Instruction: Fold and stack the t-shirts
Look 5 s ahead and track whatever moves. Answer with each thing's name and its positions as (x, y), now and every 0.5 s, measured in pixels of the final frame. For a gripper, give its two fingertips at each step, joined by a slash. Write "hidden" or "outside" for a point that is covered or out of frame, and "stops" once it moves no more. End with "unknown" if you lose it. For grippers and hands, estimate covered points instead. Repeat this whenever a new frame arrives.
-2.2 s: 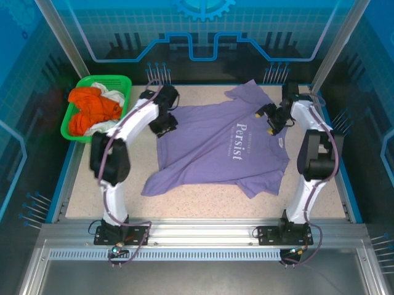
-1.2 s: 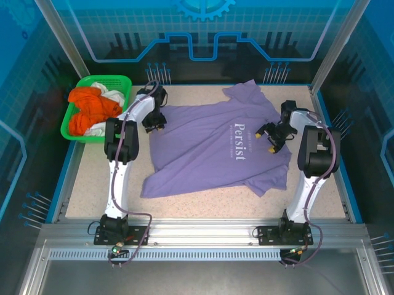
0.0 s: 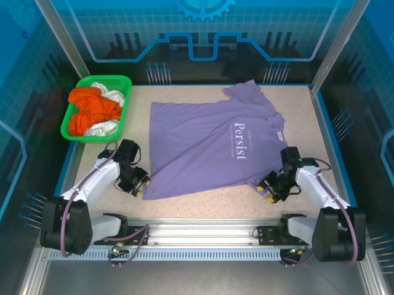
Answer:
robot's left gripper: (140, 192)/(146, 185) (144, 198)/(148, 193) (144, 199)/(148, 195) (147, 196)/(147, 196) (146, 188)/(146, 187) (147, 201)/(147, 201) (148, 193)/(148, 193) (148, 167)/(148, 167) (147, 152)/(149, 152) (138, 145)/(148, 142) (158, 177)/(164, 175)
robot's right gripper: (259, 190)/(266, 197) (258, 186)/(263, 193) (259, 190)/(265, 195) (261, 197)/(262, 198) (266, 184)/(266, 184) (276, 193)/(277, 193) (274, 194)/(274, 194) (261, 147)/(261, 147) (249, 134)/(251, 133) (260, 131)/(272, 136) (263, 160)/(272, 166)

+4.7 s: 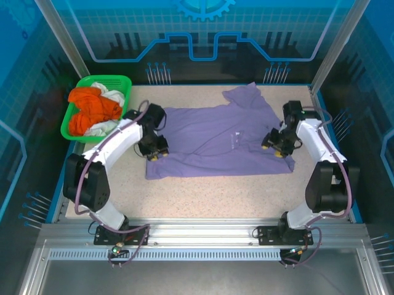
purple t-shirt: (220, 138) (217, 139) (215, 140) (214, 141) (214, 142) (215, 143) (218, 148) stops
robot's left gripper: (157, 158)/(163, 155) (153, 177)/(159, 175) (137, 180)/(149, 176) (151, 167)/(156, 164) (145, 181)/(148, 177) (142, 180)/(146, 177) (131, 196)/(135, 192) (130, 151)/(139, 143) (149, 113)/(162, 106) (148, 119)/(159, 113) (150, 117)/(158, 112)
robot's right gripper: (264, 148)/(274, 154) (269, 162)/(279, 169) (275, 162)/(285, 172) (255, 160)/(264, 167) (262, 167)/(270, 175) (267, 168)/(276, 177) (270, 177)/(280, 186) (278, 141)/(291, 155) (262, 91)/(272, 97) (256, 96)/(265, 100) (256, 94)/(263, 97)

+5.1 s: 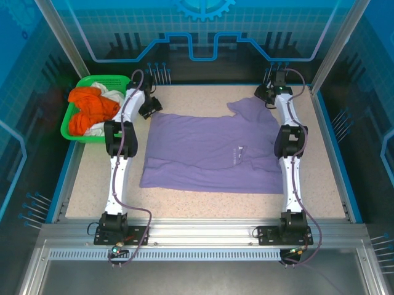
purple t-shirt: (220, 151) (220, 151) (220, 151) (220, 150) (220, 150) (220, 150) (220, 155) (219, 159) stops
robot's left gripper: (150, 117)/(157, 113) (151, 116)/(154, 114) (152, 113)/(158, 109) (153, 113)/(155, 112) (154, 112)/(154, 112) (159, 108)/(159, 108) (147, 119)/(147, 119) (147, 132)/(147, 132) (141, 140)/(147, 137) (153, 122)/(158, 120) (161, 135)/(166, 133)
robot's right gripper: (256, 94)/(262, 97) (258, 96)/(258, 96) (257, 95)/(257, 95) (256, 93)/(256, 93) (258, 84)/(258, 84) (263, 84)/(263, 84) (269, 107)/(269, 107) (272, 130)/(272, 130) (278, 147)/(280, 148) (278, 132)/(281, 136) (269, 138)/(271, 140)

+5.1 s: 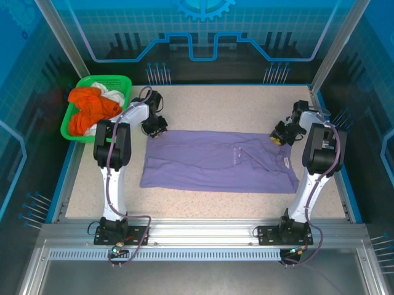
robot's left gripper: (158, 136)/(162, 133) (151, 130)/(159, 125) (176, 136)/(187, 130) (194, 138)/(205, 132) (195, 140)/(206, 135) (194, 142)/(206, 137) (194, 143)/(205, 138) (193, 143)/(205, 139) (191, 143)/(204, 139) (189, 142)/(201, 138) (210, 142)/(221, 137)
robot's right gripper: (271, 139)/(274, 141) (277, 127)/(284, 134) (254, 132)/(261, 136) (254, 132)/(260, 135) (254, 133)/(260, 135) (254, 136)/(259, 137) (255, 140)/(258, 141) (255, 139)/(255, 140) (247, 153)/(248, 153) (236, 172)/(242, 173) (259, 152)/(267, 158)

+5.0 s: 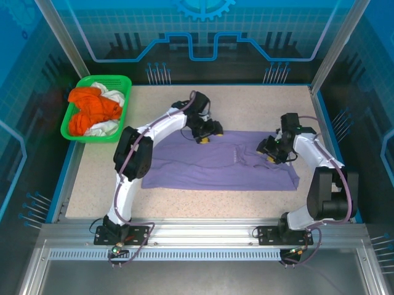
purple t-shirt: (220, 160) (220, 160) (220, 160) (220, 160) (220, 160) (220, 160) (219, 159) (219, 159) (214, 156) (203, 151) (200, 149)
robot's left gripper: (209, 141)/(220, 136) (236, 164)/(246, 157) (238, 166)/(245, 160) (243, 161)/(244, 161) (237, 165)/(237, 165) (230, 165)/(232, 164) (212, 147)/(223, 142) (168, 141)/(175, 138) (159, 149)/(167, 145) (153, 167)/(161, 162) (152, 150)/(163, 144)
robot's right gripper: (259, 152)/(267, 158) (267, 148)/(275, 155) (266, 149)/(274, 155) (267, 154)/(273, 159) (268, 158)/(273, 162) (267, 159)/(273, 163) (269, 147)/(276, 152) (272, 142)/(278, 146) (271, 123)/(276, 128) (243, 101)/(248, 107) (236, 94)/(244, 101)

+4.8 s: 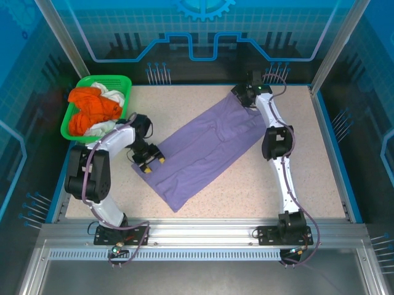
robot's left gripper: (151, 170)/(161, 163) (151, 148)/(161, 145) (155, 164)/(165, 161) (174, 182)/(184, 176) (185, 175)/(197, 168) (179, 134)/(189, 130) (183, 137)/(192, 133) (173, 138)/(187, 132) (152, 194)/(165, 188) (154, 201)/(163, 195) (160, 196)/(161, 196)
robot's right gripper: (233, 93)/(238, 101) (251, 105)/(261, 114) (233, 128)/(244, 134) (206, 114)/(216, 119) (197, 107)/(208, 114) (215, 106)/(223, 111) (212, 148)/(220, 151) (209, 142)/(222, 146) (227, 194)/(238, 197) (221, 198)/(230, 200) (222, 197)/(223, 197)

